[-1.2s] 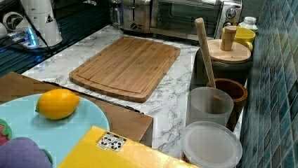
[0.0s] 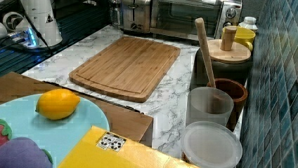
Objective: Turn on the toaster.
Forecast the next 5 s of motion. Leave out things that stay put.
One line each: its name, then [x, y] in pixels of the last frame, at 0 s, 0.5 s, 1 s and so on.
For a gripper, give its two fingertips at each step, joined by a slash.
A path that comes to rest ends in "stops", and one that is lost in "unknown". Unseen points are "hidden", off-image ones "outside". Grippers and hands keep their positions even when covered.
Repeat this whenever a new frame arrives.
toaster lever: [132, 7] [132, 7] [132, 7] [132, 7] [132, 7] [132, 7] [132, 8] [132, 12] [133, 16] [133, 19] [133, 19]
black robot gripper: outside outside outside outside outside outside [131, 4]/[135, 5] [131, 9]/[135, 9] [131, 13]/[135, 14] [131, 17]/[135, 18] [131, 18]/[135, 18]

